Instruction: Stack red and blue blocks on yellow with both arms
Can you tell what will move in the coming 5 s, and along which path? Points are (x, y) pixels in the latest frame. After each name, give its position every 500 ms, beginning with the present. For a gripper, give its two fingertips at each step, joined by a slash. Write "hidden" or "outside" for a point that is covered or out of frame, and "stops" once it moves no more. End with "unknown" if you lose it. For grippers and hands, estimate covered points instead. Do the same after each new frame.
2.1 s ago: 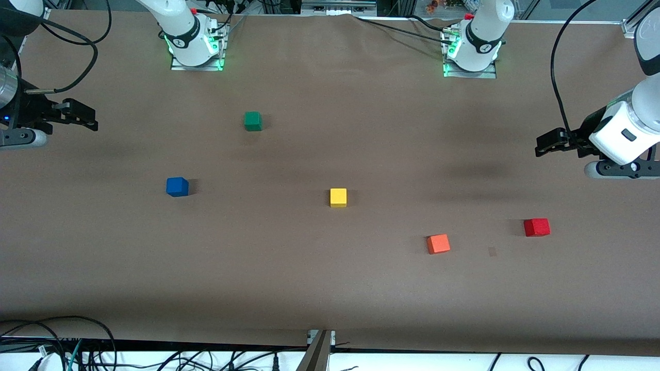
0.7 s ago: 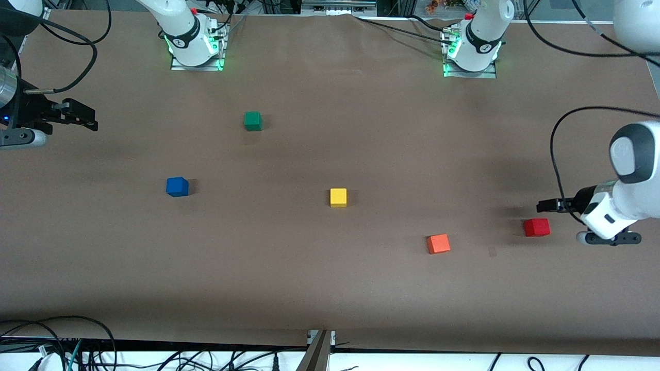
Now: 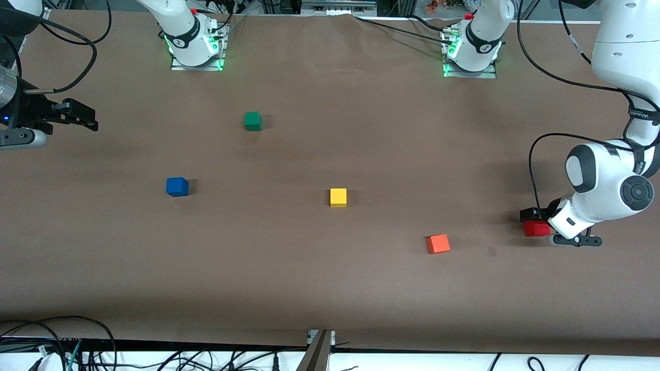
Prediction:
red block: (536, 227) (536, 227) (537, 230) (501, 228) (436, 212) (367, 180) (348, 182) (345, 188) (340, 189) stops
robot's left gripper: (522, 219)/(550, 221) (525, 219)/(553, 221) (528, 221)/(544, 222) (511, 229)/(528, 231) (408, 198)/(426, 201) (339, 161)/(356, 166) (337, 179)/(354, 183) (335, 185)/(351, 188) (330, 181)/(347, 184) stops
robot's right gripper: (53, 130)/(95, 127) (53, 130)/(95, 127) (53, 130)/(95, 127) (53, 130)/(95, 127) (53, 130)/(94, 127) (51, 131)/(93, 128) (49, 131)/(90, 129) (46, 135)/(88, 132) (58, 144)/(98, 142) (69, 154)/(107, 152) (98, 178)/(131, 175)

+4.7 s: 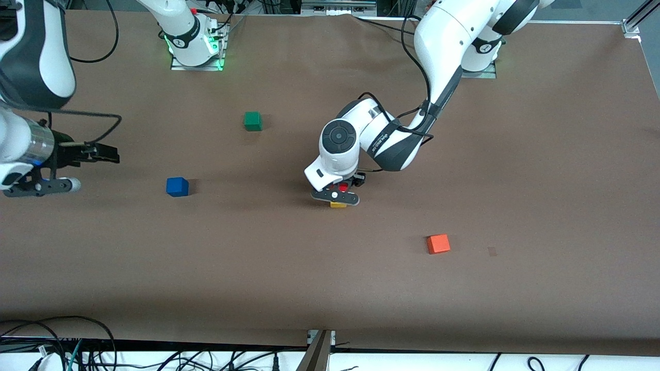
blue block: (177, 187) (177, 187) (177, 187) (177, 187) (177, 187) (194, 191) (211, 195) (249, 193) (307, 186) (335, 182) (337, 184)
robot's left gripper: (331, 182)/(348, 185) (329, 182)/(345, 185) (329, 183)/(346, 185) (324, 186)/(351, 189) (372, 213)/(405, 211) (502, 218)/(541, 215) (561, 182)/(603, 182) (549, 157)/(591, 157) (545, 151)/(586, 151) (557, 152)/(597, 151) (555, 152)/(595, 151)
robot's right gripper: (81, 163)/(116, 160) (116, 189)/(147, 186) (143, 194)/(171, 191) (160, 191)/(186, 188) (167, 188)/(187, 186) (168, 189)/(183, 188) (178, 193)/(195, 189) (258, 196)/(277, 195) (315, 181)/(333, 182) (327, 181)/(344, 181) (327, 183)/(344, 184)

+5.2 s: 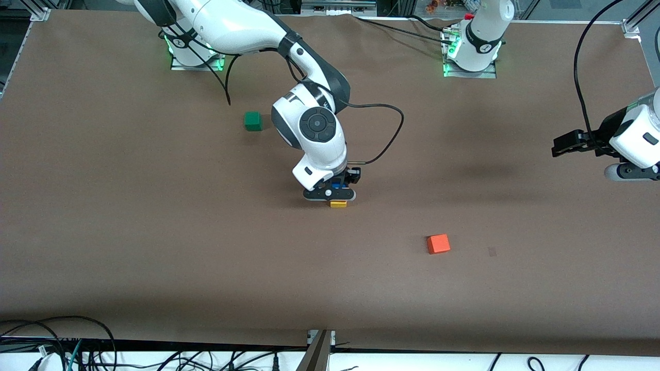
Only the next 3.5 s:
robot's right gripper: (328, 184)/(345, 185) (329, 185)/(346, 185) (329, 186)/(346, 186) (321, 186)/(351, 186) (287, 184)/(321, 188) (177, 181)/(212, 190) (107, 142)/(141, 149) (94, 133)/(130, 138)

